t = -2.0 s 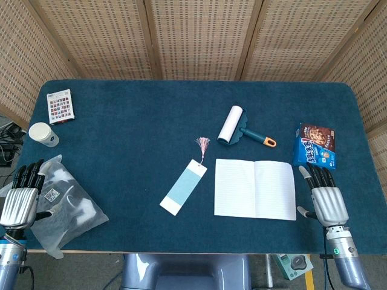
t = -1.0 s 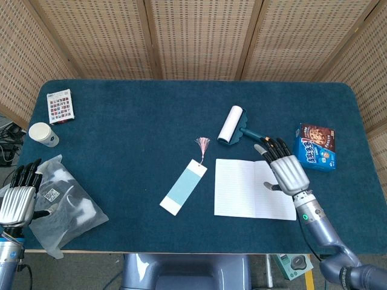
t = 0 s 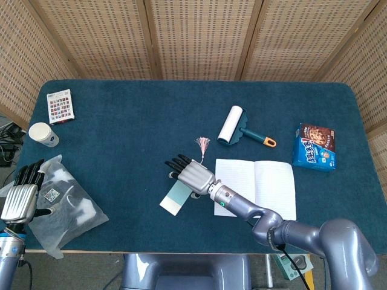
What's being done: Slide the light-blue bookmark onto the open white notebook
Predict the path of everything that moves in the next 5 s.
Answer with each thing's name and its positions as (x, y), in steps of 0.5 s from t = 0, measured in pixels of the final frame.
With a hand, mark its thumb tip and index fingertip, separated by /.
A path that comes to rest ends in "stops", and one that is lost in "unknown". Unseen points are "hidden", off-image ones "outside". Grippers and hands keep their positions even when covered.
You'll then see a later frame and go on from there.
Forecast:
light-blue bookmark with pink tassel: (184, 187) (184, 187) (184, 187) (184, 187) (184, 187) (184, 187) (186, 188) (189, 188) (193, 185) (206, 184) (220, 188)
left robot hand: (59, 207)/(51, 162) (59, 207)/(52, 163) (59, 207)/(52, 163) (60, 208)/(53, 163) (60, 208)/(54, 163) (60, 208)/(54, 163) (60, 208)/(54, 163) (60, 209)/(54, 163) (61, 209)/(55, 163) (63, 210)/(56, 163) (65, 211)/(60, 165)
right robot hand: (192, 196)/(170, 175) (188, 198)/(166, 180) (189, 197)/(168, 180) (190, 196)/(170, 180) (190, 196)/(171, 181) (190, 196)/(171, 181) (191, 196)/(171, 182) (194, 196)/(173, 182) (197, 193)/(176, 179) (210, 192)/(189, 178) (224, 195)/(204, 184)

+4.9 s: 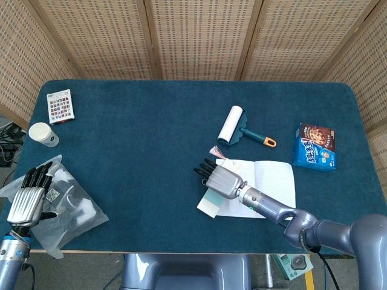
light-blue bookmark with pink tassel: (218, 187) (226, 192) (233, 190) (238, 188) (242, 187) (243, 188) (245, 188) (245, 188) (242, 190) stops
left robot hand: (65, 212)/(60, 164) (67, 209)/(62, 166) (68, 209)/(64, 167) (68, 209)/(64, 167) stops
right robot hand: (223, 195)/(203, 182) (230, 198)/(209, 190) (238, 195)/(216, 190) (243, 193)/(221, 188) (247, 191)/(225, 187) (249, 191)/(226, 189) (251, 192)/(228, 190) (251, 192)/(228, 189) (248, 191)/(223, 184) (245, 190)/(220, 177) (242, 195)/(219, 181)

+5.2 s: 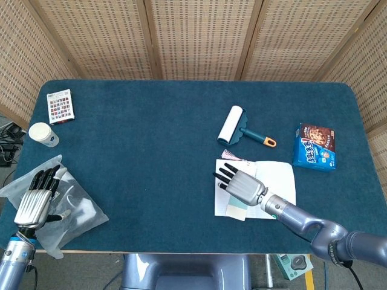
right robot hand: (241, 198)/(219, 185) (246, 206)/(227, 193) (253, 212)/(234, 200) (255, 214)/(237, 203) (257, 214)/(240, 203) (258, 213)/(241, 201) (259, 212)/(242, 200) (258, 212)/(241, 200) (258, 211)/(241, 198) (258, 207)/(242, 193) (259, 204)/(243, 190)

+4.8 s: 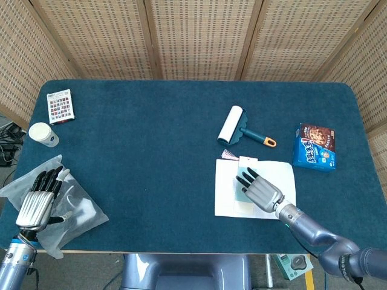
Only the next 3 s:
right robot hand: (259, 204)/(243, 190) (259, 204)/(244, 190) (258, 208)/(243, 193) (260, 208)/(244, 194) (261, 208)/(245, 194) (264, 205)/(247, 188) (270, 201)/(252, 175)

